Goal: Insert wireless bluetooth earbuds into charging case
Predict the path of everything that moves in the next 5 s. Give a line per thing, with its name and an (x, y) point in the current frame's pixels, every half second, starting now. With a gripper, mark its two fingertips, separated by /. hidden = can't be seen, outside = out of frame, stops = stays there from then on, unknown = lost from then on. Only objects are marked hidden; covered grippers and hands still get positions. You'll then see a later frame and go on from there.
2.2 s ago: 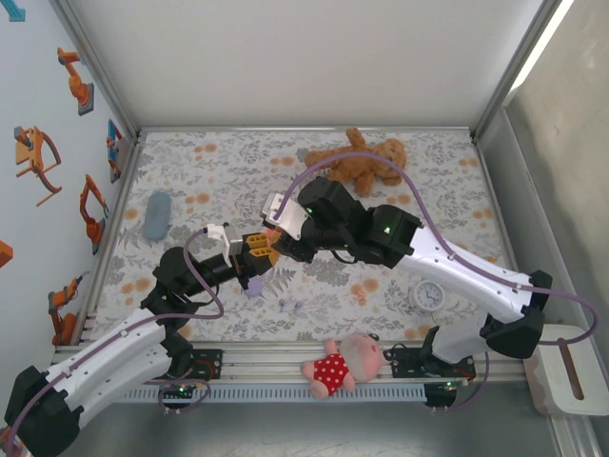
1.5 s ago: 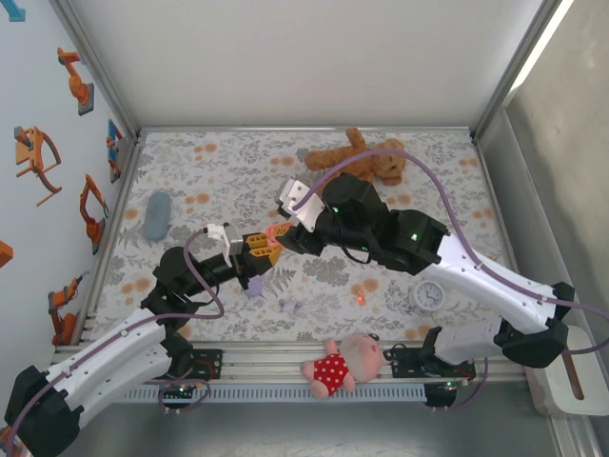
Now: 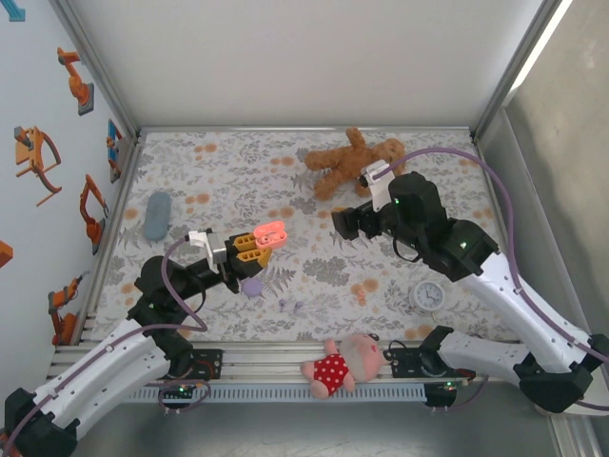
robot's right gripper: (335, 209)/(371, 191) (348, 229)/(383, 220) (349, 265)/(382, 260) (352, 284)/(374, 283) (348, 292)/(369, 293) (344, 293)/(364, 295) (342, 293)/(361, 294) (337, 289)/(355, 290) (337, 282)/(357, 281) (340, 286)/(363, 279) (343, 292)/(365, 284)

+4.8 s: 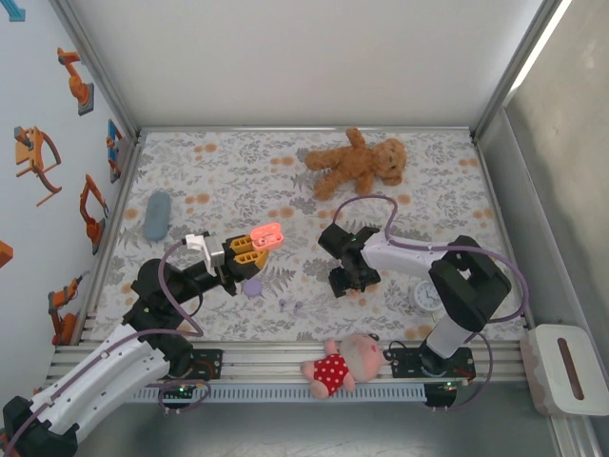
pink charging case: (266, 236) (267, 236) (268, 236) (268, 237) (269, 237) (269, 235) (269, 236) (268, 235) (273, 231) (278, 226) (283, 220)
robot's left gripper: (262, 241)/(265, 248) (263, 241)/(266, 248) (263, 241)/(266, 248) (264, 241)/(267, 248) (264, 242)/(267, 248) (264, 241)/(267, 247) (264, 241)/(267, 247) (263, 241)/(266, 247) (268, 238)/(271, 243) (274, 230)/(277, 235) (279, 226)/(283, 231)
robot's right gripper: (341, 290)/(363, 282) (345, 293)/(369, 285) (355, 299)/(379, 291) (346, 285)/(364, 281) (346, 290)/(360, 287) (349, 291)/(359, 289) (351, 291)/(359, 289) (353, 287)/(361, 286) (345, 238)/(354, 236) (324, 202)/(332, 198) (299, 202)/(306, 197)

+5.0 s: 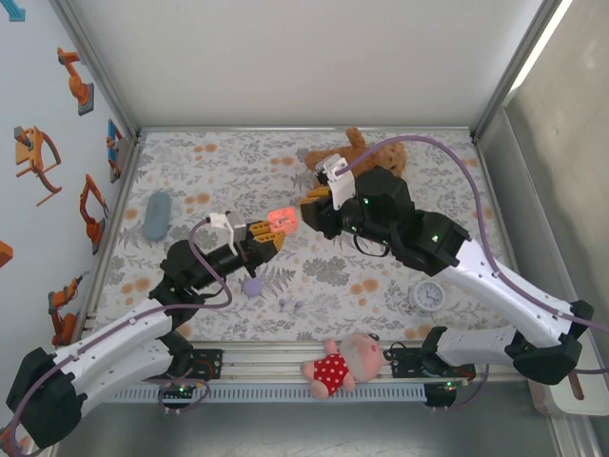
robot's right gripper: (298, 202)/(306, 197) (287, 208)/(294, 203) (287, 210)/(294, 204) (287, 211)/(295, 206) (287, 214)/(294, 208) (283, 218)/(296, 207) (285, 208)/(311, 189) (303, 202)/(323, 192) (301, 210)/(321, 201) (297, 211)/(315, 201) (295, 212)/(313, 202)

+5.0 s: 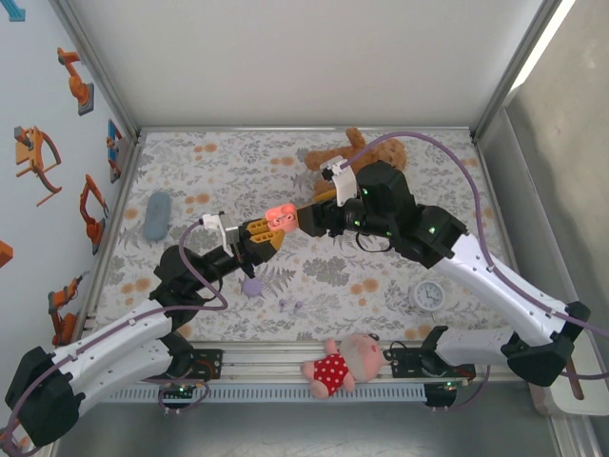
pink charging case: (282, 218) (281, 219) (281, 221) (281, 224) (283, 225) (279, 227) (264, 230) (243, 234) (228, 236) (237, 233) (245, 232)
robot's left gripper: (279, 224)/(282, 230) (279, 226)/(281, 231) (279, 227)/(282, 232) (279, 227)/(282, 232) (281, 227)/(284, 232) (277, 230)/(280, 235) (264, 236)/(268, 239) (239, 238)/(244, 238) (227, 240)/(231, 238) (239, 233)/(242, 231) (241, 235)/(244, 232)
robot's right gripper: (295, 212)/(313, 202) (291, 209)/(311, 196) (276, 221)/(290, 210) (276, 220)/(288, 209) (281, 222)/(294, 209) (300, 212)/(320, 198) (302, 212)/(324, 198) (304, 214)/(326, 201) (305, 216)/(328, 202) (308, 218)/(332, 203) (308, 220)/(332, 206)

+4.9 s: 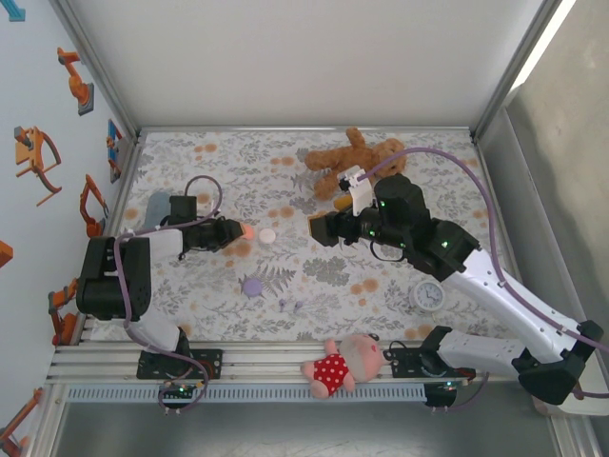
robot's left gripper: (242, 235)/(245, 233) (237, 238)/(244, 233) (229, 228)/(238, 221) (197, 217)/(214, 212) (173, 246)/(201, 238) (161, 251)/(191, 242) (159, 252)/(189, 242) (159, 252)/(189, 242) (159, 252)/(189, 242) (161, 252)/(191, 243) (195, 238)/(216, 236)
robot's right gripper: (308, 219)/(332, 205) (308, 220)/(332, 206) (311, 222)/(334, 207) (286, 256)/(308, 225) (264, 288)/(272, 250) (259, 295)/(263, 263) (256, 299)/(260, 271) (250, 297)/(254, 276) (250, 298)/(253, 280) (253, 290)/(256, 275) (257, 249)/(262, 230)

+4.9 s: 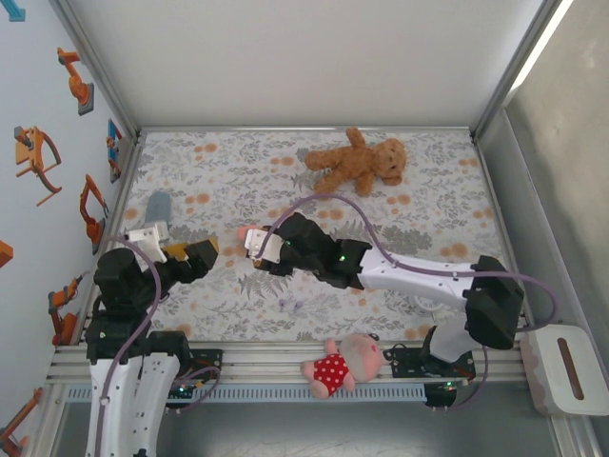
robot's left gripper: (186, 245)/(211, 239) (215, 228)/(225, 230) (240, 228)/(246, 230) (258, 233)/(263, 235) (266, 237)/(269, 238) (266, 236)/(267, 238) (260, 232)/(262, 235) (258, 235)/(260, 240) (261, 237)/(263, 242) stops
robot's right gripper: (254, 256)/(259, 239) (265, 240)/(269, 221) (262, 244)/(266, 224) (262, 244)/(266, 223) (264, 242)/(268, 222) (263, 243)/(268, 221) (266, 257)/(279, 211) (276, 247)/(291, 208) (266, 242)/(278, 212) (267, 231)/(280, 203) (270, 224)/(284, 197)

